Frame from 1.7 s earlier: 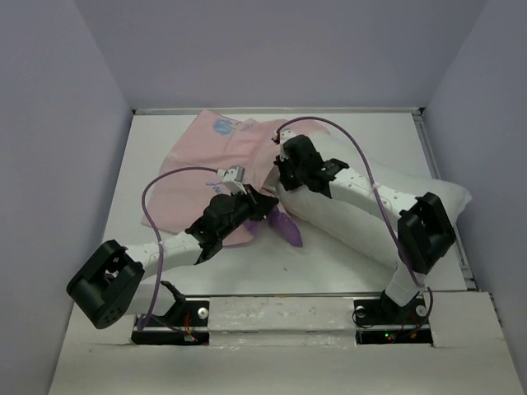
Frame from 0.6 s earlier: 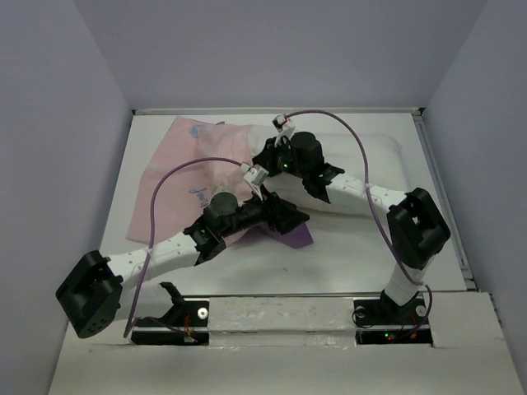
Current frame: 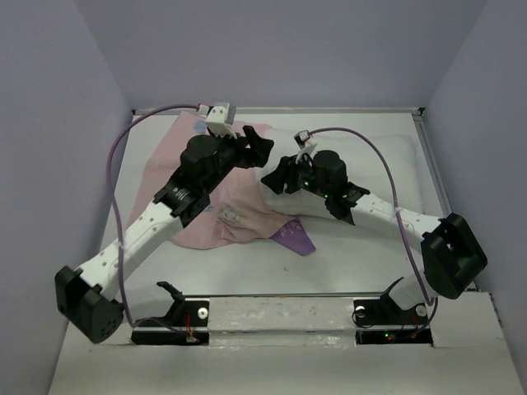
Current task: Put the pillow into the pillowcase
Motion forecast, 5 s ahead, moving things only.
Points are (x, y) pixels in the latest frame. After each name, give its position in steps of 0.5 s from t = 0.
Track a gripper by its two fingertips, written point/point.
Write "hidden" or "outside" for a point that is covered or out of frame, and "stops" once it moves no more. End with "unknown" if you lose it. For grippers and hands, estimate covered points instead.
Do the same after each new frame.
white pillow: (333, 175) (333, 175) (333, 175) (333, 175) (331, 185) (331, 214) (340, 222) (342, 224) stops
pink pillowcase: (214, 186) (214, 186) (214, 186) (214, 186) (215, 190) (223, 186) (237, 166) (243, 168) (247, 179) (244, 179) (241, 180)
robot's left gripper: (251, 139)/(273, 142) (251, 145)/(265, 145) (248, 149)/(261, 150) (256, 149)/(256, 149) (273, 140)/(273, 140) (318, 145)/(318, 145) (301, 180)/(301, 180) (311, 158)/(311, 158) (294, 182)/(311, 187) (308, 130)/(320, 133) (307, 141)/(321, 150)
robot's right gripper: (262, 177)/(273, 173) (282, 174)/(294, 170) (283, 175)/(295, 171) (281, 161)/(304, 147) (277, 168)/(277, 168) (287, 170)/(287, 170) (283, 167)/(283, 167) (305, 166)/(305, 166) (298, 176)/(298, 176) (316, 172)/(325, 172) (335, 183)/(342, 184)

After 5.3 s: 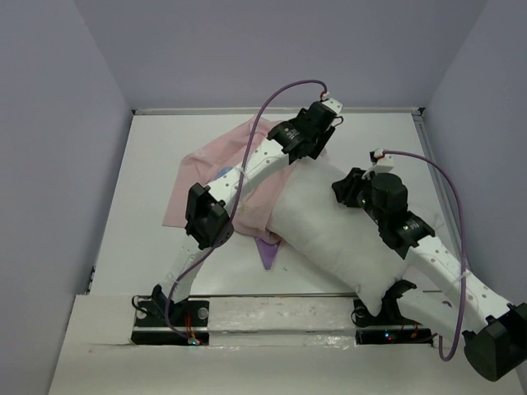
white pillow: (343, 226) (343, 226) (342, 227) (336, 228) (330, 220) (333, 206) (343, 198) (342, 197) (338, 197) (335, 195) (333, 191)
pink pillowcase: (239, 181) (239, 181) (241, 181) (243, 182) (250, 163) (269, 132) (275, 135) stops
robot's left gripper: (296, 138)/(311, 148) (299, 148)/(302, 150) (310, 144)/(310, 144) (323, 140)/(323, 140) (328, 149)/(328, 149) (325, 161)/(336, 164) (253, 185)/(273, 184) (246, 196)/(264, 192) (262, 185)/(277, 182) (264, 187)/(272, 185) (275, 178)/(275, 178)
robot's right gripper: (333, 183)/(341, 183) (327, 184)/(337, 184) (313, 177)/(332, 176) (295, 177)/(295, 177) (298, 163)/(298, 163) (308, 141)/(308, 141) (329, 133)/(344, 139) (288, 164)/(311, 156) (280, 175)/(302, 160) (276, 178)/(297, 163) (301, 155)/(302, 155)

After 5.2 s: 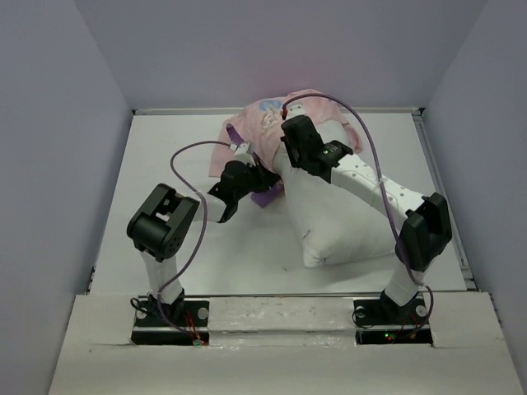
white pillow: (333, 189) (313, 175) (299, 164) (303, 169) (298, 175) (270, 194) (245, 197) (246, 196) (248, 188) (231, 179) (219, 174)
pink pillowcase: (277, 137) (236, 167) (204, 186) (207, 165) (211, 159) (225, 134) (229, 132) (228, 131) (230, 127) (250, 123) (269, 130)
robot's left gripper: (280, 177)/(280, 177) (291, 190)/(291, 190) (281, 194)/(290, 196) (239, 137)/(262, 135) (252, 134)/(254, 133) (235, 136)/(259, 135) (269, 139)/(296, 144) (265, 153)/(288, 162) (271, 147)/(271, 147) (262, 142)/(262, 142) (262, 140)/(262, 140)
robot's right gripper: (298, 152)/(299, 152) (284, 126)/(285, 126) (272, 153)/(276, 153) (315, 129)/(340, 131) (337, 171)/(337, 171) (273, 214)/(283, 210) (322, 150)/(323, 150) (305, 151)/(322, 150) (292, 144)/(292, 144) (274, 173)/(274, 173) (266, 189)/(266, 189)

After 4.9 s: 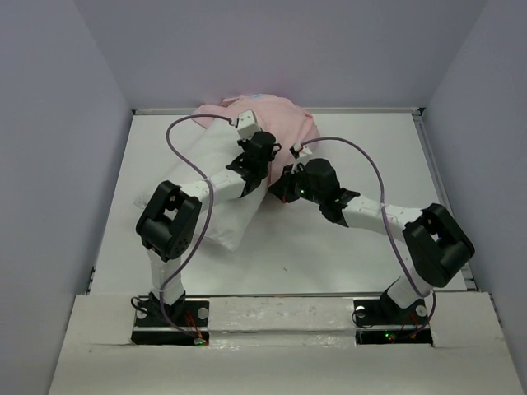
white pillow: (219, 173) (219, 179) (219, 179) (242, 193) (276, 221) (299, 210) (301, 209) (301, 209) (323, 242) (326, 247) (326, 247)
pink pillowcase: (268, 129) (275, 133) (275, 133) (271, 131) (263, 142) (276, 134) (278, 135) (278, 135) (283, 153) stops
robot's left gripper: (262, 141)/(262, 141) (249, 150)/(271, 143) (199, 170)/(225, 161) (267, 192)/(267, 192) (290, 213)/(290, 213) (325, 202)/(352, 209) (254, 139)/(284, 137) (265, 155)/(265, 155) (291, 198)/(311, 200) (279, 173)/(308, 182) (275, 167)/(299, 184)
robot's right gripper: (266, 190)/(266, 190) (287, 177)/(287, 177) (288, 168)/(288, 168) (264, 168)/(264, 168) (300, 190)/(300, 190) (309, 151)/(327, 148) (306, 155)/(326, 149) (318, 176)/(318, 176) (320, 155)/(320, 155) (317, 152)/(327, 151) (331, 151)/(342, 149)

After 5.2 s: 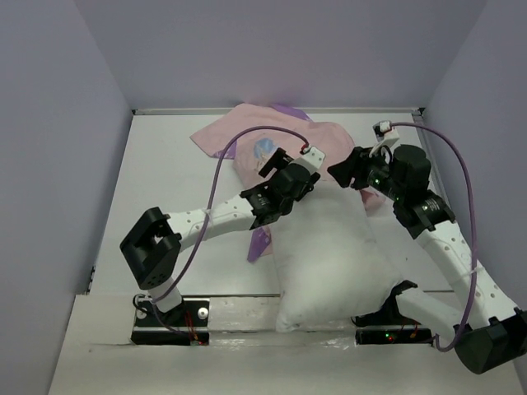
white pillow: (326, 247) (324, 245) (323, 198) (332, 174) (324, 179) (309, 193) (278, 187) (259, 181) (280, 183) (314, 191) (317, 193)
pink pillowcase: (284, 156) (278, 153) (232, 175) (214, 208) (210, 213) (210, 211) (212, 196) (214, 184) (219, 193) (219, 216) (217, 219)
robot's left gripper: (274, 162)/(295, 177) (280, 165)/(280, 165) (280, 182)/(280, 182) (278, 166)/(278, 166) (282, 166)/(282, 166) (295, 171)/(295, 171) (313, 179)/(313, 179) (328, 189)/(328, 189) (320, 181)/(338, 194) (252, 160)/(281, 164) (226, 151)/(257, 152)
robot's right gripper: (327, 168)/(339, 166) (323, 204)/(330, 204) (309, 155)/(311, 155) (298, 173)/(313, 162) (281, 204)/(291, 188) (267, 195)/(267, 195) (254, 193)/(254, 193) (245, 184)/(245, 184) (259, 188)/(259, 188) (264, 194)/(264, 194) (257, 209)/(270, 203)

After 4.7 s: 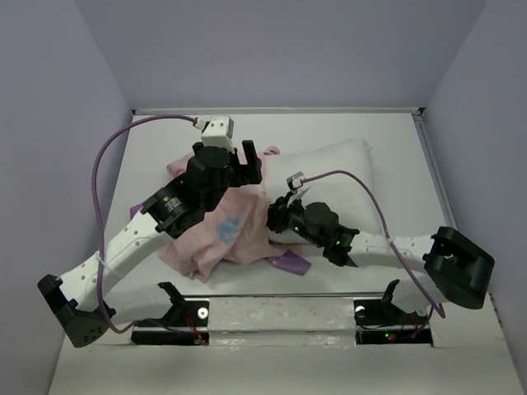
white pillow: (317, 193) (317, 193) (317, 193) (314, 198) (301, 208) (302, 206) (313, 178) (328, 185) (338, 192) stops
pink pillowcase: (217, 219) (217, 219) (217, 219) (215, 219) (211, 223) (232, 193) (252, 130) (265, 127) (270, 136) stops
robot's left gripper: (229, 160)/(259, 161) (246, 157)/(273, 161) (259, 168)/(259, 168) (264, 152)/(264, 152) (280, 149)/(280, 149) (328, 160)/(328, 160) (364, 166)/(364, 166) (331, 139)/(355, 146) (265, 192)/(287, 194) (243, 203)/(264, 199) (263, 193)/(265, 193)
robot's right gripper: (258, 208)/(260, 206) (263, 210)/(278, 203) (270, 214)/(286, 206) (278, 177)/(292, 163) (258, 192)/(258, 192) (279, 174)/(279, 174) (297, 136)/(297, 136) (311, 124)/(311, 124) (315, 126)/(333, 131) (280, 175)/(300, 163) (278, 175)/(290, 165)

